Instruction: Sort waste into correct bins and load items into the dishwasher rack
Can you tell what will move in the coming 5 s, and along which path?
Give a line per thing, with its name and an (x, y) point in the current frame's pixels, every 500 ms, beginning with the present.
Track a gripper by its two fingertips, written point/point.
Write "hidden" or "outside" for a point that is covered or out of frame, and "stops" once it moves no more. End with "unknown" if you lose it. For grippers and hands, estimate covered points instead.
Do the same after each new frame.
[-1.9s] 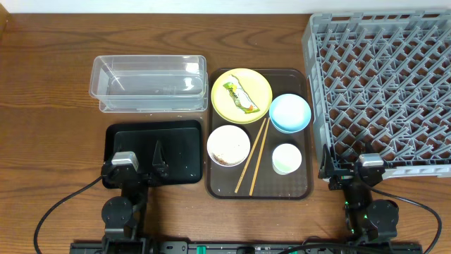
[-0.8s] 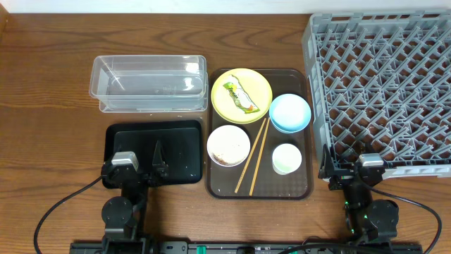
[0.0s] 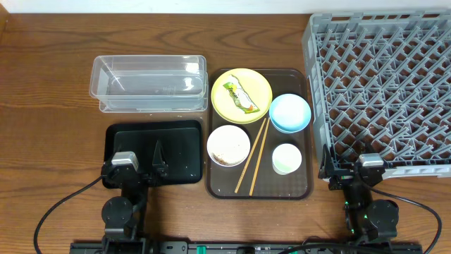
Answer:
green and yellow snack wrapper: (240, 97) (240, 97) (240, 97) (240, 97) (240, 97) (240, 97) (241, 97) (234, 84) (213, 71) (159, 90) (161, 92)
crumpled white tissue: (240, 92) (240, 92) (240, 92) (240, 92) (240, 92) hidden hidden hidden (217, 66) (170, 83) (171, 82)
robot's left gripper: (123, 145)/(159, 143) (124, 148)/(160, 145) (123, 145)/(159, 140) (138, 135)/(173, 130) (174, 79)/(210, 79) (224, 84)/(254, 84) (234, 100)/(251, 100) (243, 103)/(244, 103) (194, 65)/(195, 64) (155, 78)/(170, 69) (210, 105)/(229, 107)
robot's right gripper: (326, 146)/(364, 143) (325, 147)/(363, 144) (327, 141)/(366, 139) (326, 135)/(365, 133) stops

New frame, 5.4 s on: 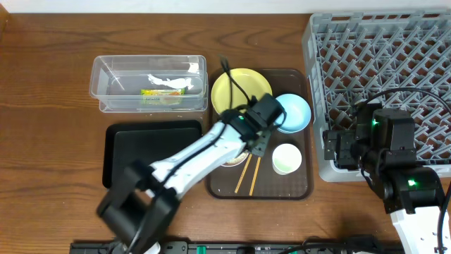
pinkish white bowl: (228, 145) (220, 139) (206, 130) (183, 143) (185, 150) (180, 145) (178, 145) (177, 144) (174, 141) (171, 145) (165, 149)
leftover rice: (228, 147) hidden hidden (180, 147) (173, 162) stops
robot's left gripper: (244, 138)/(260, 144) (248, 147)/(249, 147) (227, 131)/(228, 131) (198, 137)/(198, 137) (187, 141)/(187, 141) (175, 131)/(175, 131) (171, 130)/(170, 129) (170, 129)/(170, 129) (169, 126)/(169, 125) (166, 133)/(167, 132) (174, 141)/(175, 141)

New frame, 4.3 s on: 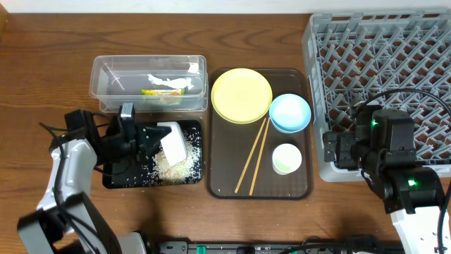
pinkish white bowl: (173, 143) (167, 148) (164, 150) hidden (127, 138) (146, 125) (193, 116) hidden (233, 147) stops
white cup: (286, 159) (286, 159) (286, 159) (286, 159) (286, 159) (286, 159) (286, 159) (286, 159) (286, 159) (286, 159) (269, 134)
robot's left gripper: (169, 129)/(169, 129) (168, 137)/(168, 136) (181, 144)/(182, 144) (170, 139)/(170, 139) (152, 138)/(153, 138) (182, 126)/(183, 126) (231, 129)/(232, 129) (249, 152)/(250, 152) (250, 147)/(265, 159) (266, 138)/(282, 147) (274, 147)/(275, 148)

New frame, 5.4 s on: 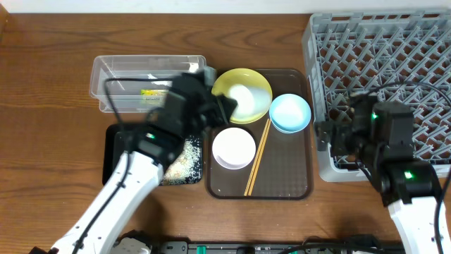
white cup: (247, 101) (258, 99) (259, 102) (262, 104) (266, 94) (295, 87) (343, 98) (381, 111) (391, 121) (386, 129) hidden
robot's left gripper: (236, 101)/(236, 101) (246, 104)/(247, 104) (248, 107)/(248, 106) (251, 109)/(252, 109) (229, 94)/(229, 94) (170, 100)/(171, 99) (126, 133)/(129, 132) (113, 137)/(117, 136) (115, 137)/(120, 136) stops
robot's right gripper: (312, 123)/(347, 121) (270, 119)/(278, 99) (273, 127)/(268, 99) (268, 117)/(266, 102) (263, 107)/(266, 94) (288, 99)/(300, 94) (338, 111)/(358, 110) (385, 122)/(408, 127) (384, 125)/(405, 131) (372, 129)/(401, 138) (366, 98)/(395, 107)

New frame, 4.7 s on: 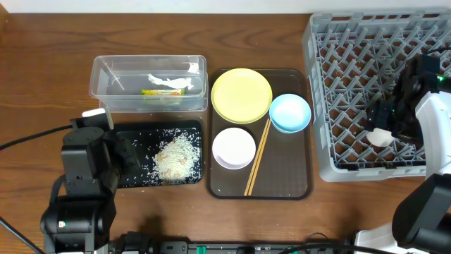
light blue bowl: (290, 113) (290, 113) (290, 113) (287, 113) (295, 94) (327, 43) (348, 10) hidden (350, 27) (344, 46) (340, 58)
robot's right gripper: (371, 128)/(404, 138) (335, 88)/(361, 91) (289, 94)/(310, 89) (296, 108)/(305, 106) (303, 112)/(303, 112) (342, 55)/(342, 55) (388, 0)/(388, 0) (373, 12)/(373, 12) (365, 29)/(365, 29) (346, 62)/(346, 62) (319, 66)/(325, 65)

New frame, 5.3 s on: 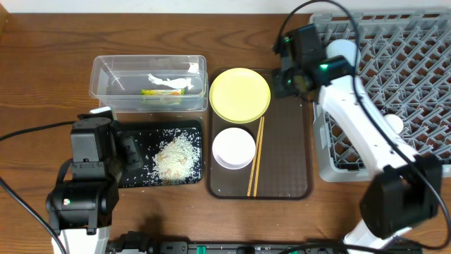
pinkish white bowl: (234, 148) (234, 148) (240, 143) (242, 141) (242, 139) (253, 121) (317, 56) (390, 14) (398, 28) (381, 32) hidden
robot's right gripper: (274, 82)/(281, 81) (246, 132)/(254, 130) (248, 137)/(255, 135) (251, 131)/(260, 129) (262, 135)/(262, 135) (267, 123)/(267, 123) (361, 31)/(361, 31) outside (412, 21)/(412, 21) (392, 35)/(392, 35) (371, 62)/(388, 58)

